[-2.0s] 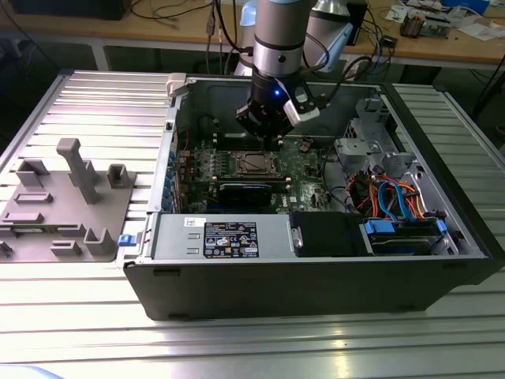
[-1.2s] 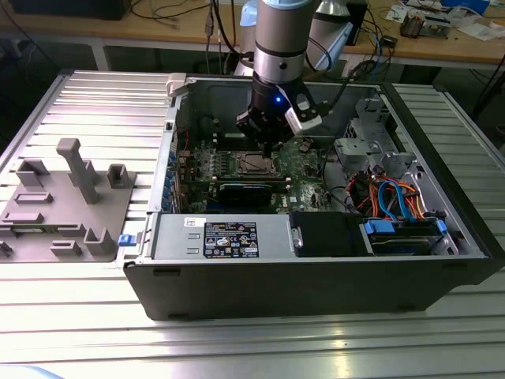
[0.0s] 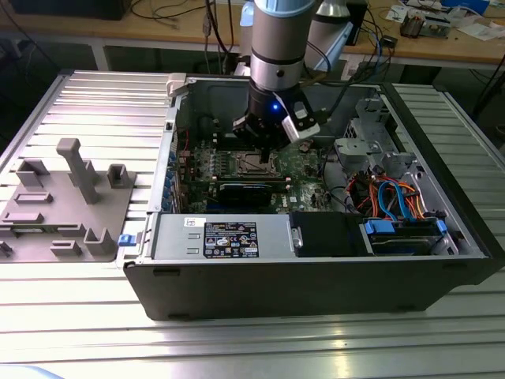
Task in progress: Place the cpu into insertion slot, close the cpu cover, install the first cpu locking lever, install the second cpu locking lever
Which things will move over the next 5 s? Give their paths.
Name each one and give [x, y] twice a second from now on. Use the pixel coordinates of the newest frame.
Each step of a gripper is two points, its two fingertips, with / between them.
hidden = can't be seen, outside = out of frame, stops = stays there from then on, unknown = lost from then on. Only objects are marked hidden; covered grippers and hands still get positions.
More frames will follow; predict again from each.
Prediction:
gripper: [263, 161]/[263, 161] [260, 162]/[259, 162] [255, 164]/[255, 164] [251, 165]/[251, 165] [249, 167]/[249, 167] [248, 170]/[248, 170] [248, 170]/[247, 170] stops

